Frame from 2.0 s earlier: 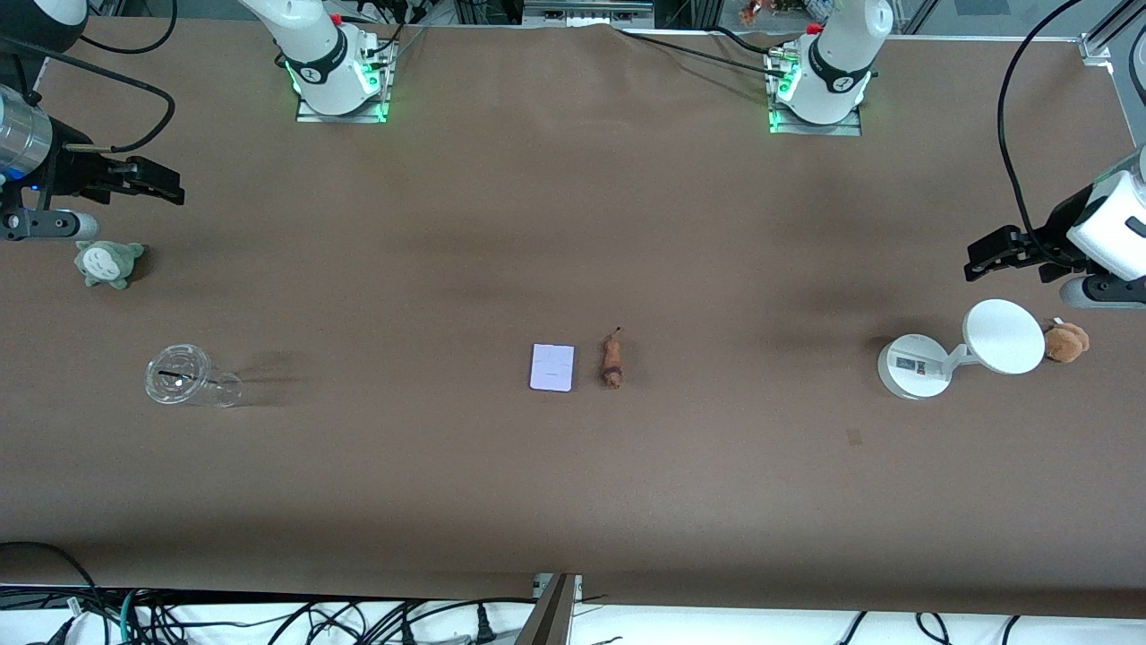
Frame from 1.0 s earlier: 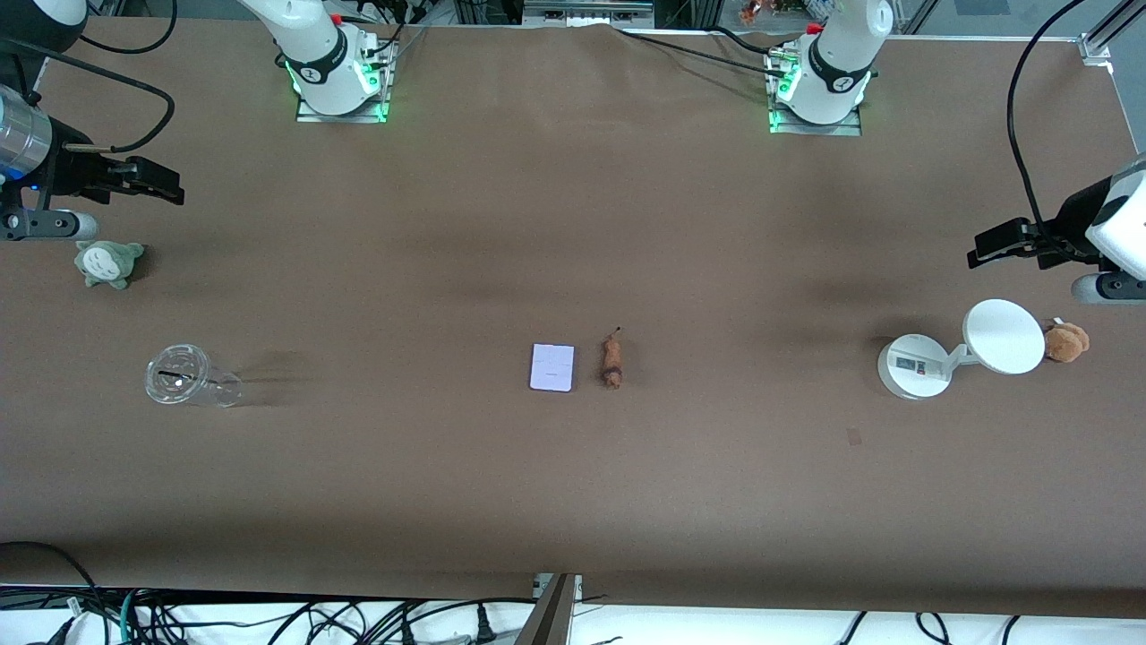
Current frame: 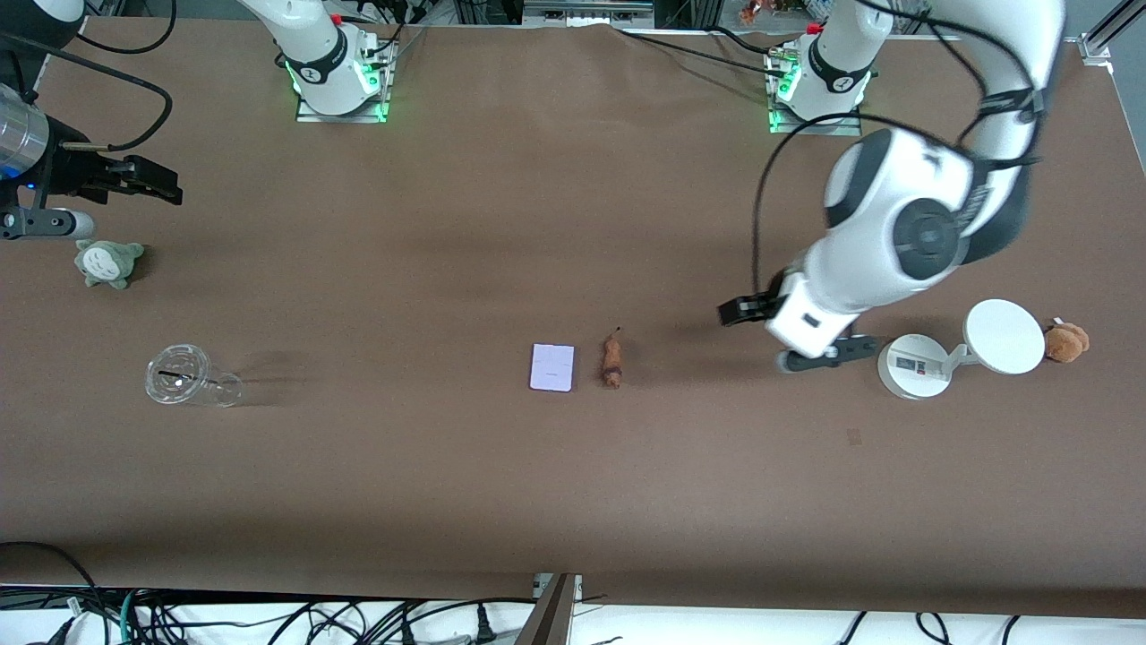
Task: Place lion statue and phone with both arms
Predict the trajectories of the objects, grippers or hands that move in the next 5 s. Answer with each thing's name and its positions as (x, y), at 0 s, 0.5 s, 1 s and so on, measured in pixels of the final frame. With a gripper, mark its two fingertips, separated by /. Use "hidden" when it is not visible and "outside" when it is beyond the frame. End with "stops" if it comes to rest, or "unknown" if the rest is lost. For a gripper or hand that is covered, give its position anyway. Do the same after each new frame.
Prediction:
brown lion statue: (612, 360) (612, 360) hidden hidden hidden hidden hidden hidden (825, 358) (819, 364) (817, 366)
robot's left gripper: (726, 319)/(779, 309) (615, 346)/(663, 331) (591, 361)/(639, 351) (590, 370)/(639, 363) (586, 365)/(628, 361) (604, 372)/(622, 371) (671, 387)/(690, 385) (791, 346)/(811, 347) (826, 355)/(845, 357) (808, 370)/(827, 373) (809, 370)/(857, 375)
robot's right gripper: (109, 197)/(176, 198) (108, 197)/(176, 198) (109, 197)/(176, 198) (109, 197)/(176, 198) (109, 197)/(176, 198) (109, 197)/(176, 198) (109, 194)/(177, 194) (114, 194)/(182, 194) (193, 222)/(257, 223) (319, 274)/(377, 282) (425, 301)/(478, 309)

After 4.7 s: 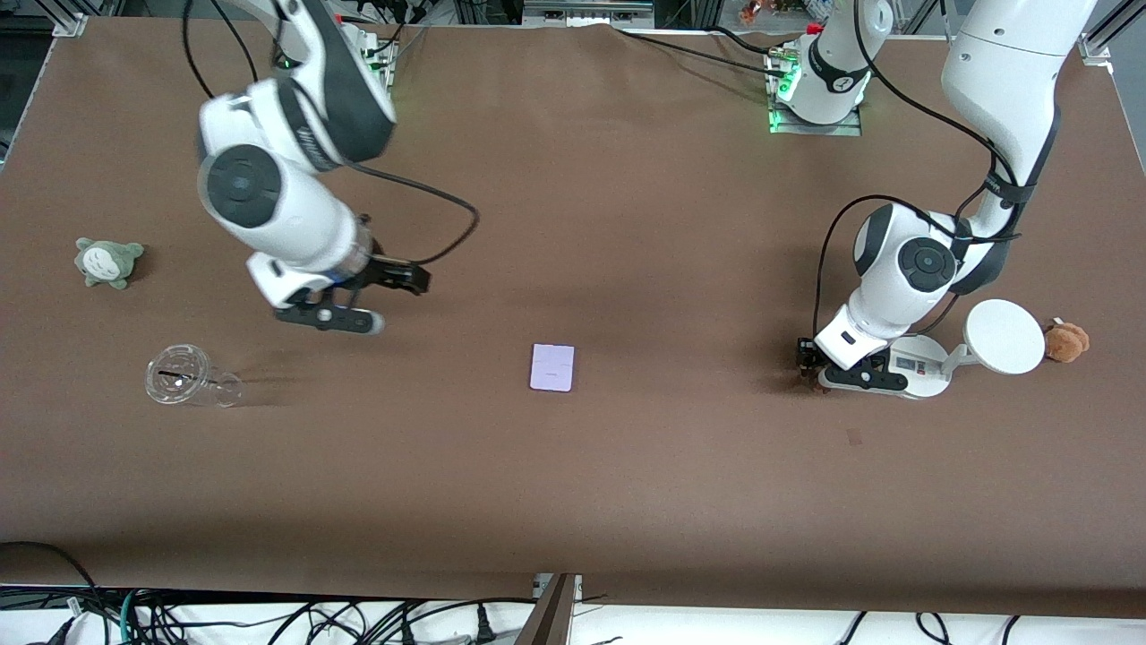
lavender folded phone: (552, 367) (552, 367) (552, 367) (552, 367) (552, 367) (552, 367) (537, 369) (480, 374) (399, 381) (318, 388) (275, 395)
robot's left gripper: (805, 372)/(832, 375) (820, 361)/(871, 365) (852, 311)/(910, 317) (910, 270)/(979, 277) (963, 233)/(1039, 239) (982, 220)/(1059, 223) (976, 220)/(1053, 224) (980, 225)/(1058, 229) stops
robot's right gripper: (359, 280)/(415, 289) (449, 313)/(501, 320) (503, 342)/(553, 344) (514, 362)/(562, 357) (525, 367)/(571, 360) (529, 369)/(573, 361) (529, 371)/(569, 364) (434, 366)/(481, 356) (301, 364)/(350, 350) (250, 377)/(295, 367) (255, 398)/(299, 388)

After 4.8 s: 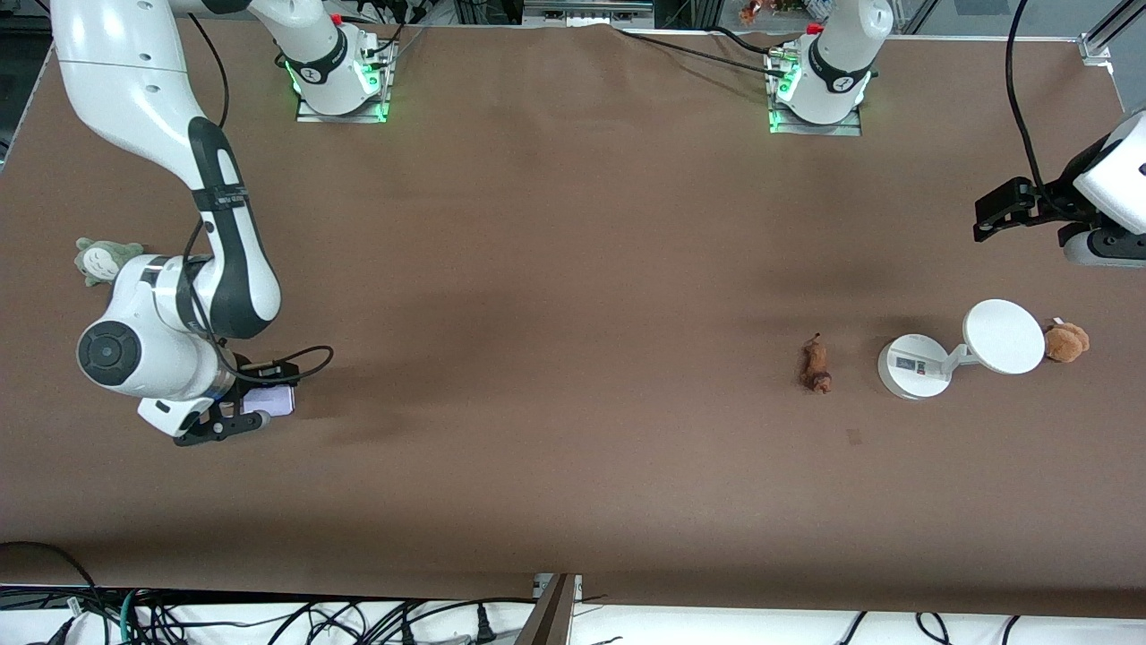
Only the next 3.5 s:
lavender folded phone: (270, 392) (283, 399) (295, 405) stops
robot's right gripper: (245, 391)/(290, 381) (262, 403)/(305, 393) (271, 406)/(312, 397) (265, 408)/(312, 398) (205, 373)/(260, 363) (139, 275)/(202, 269) (83, 212)/(152, 209) (97, 193)/(164, 191)

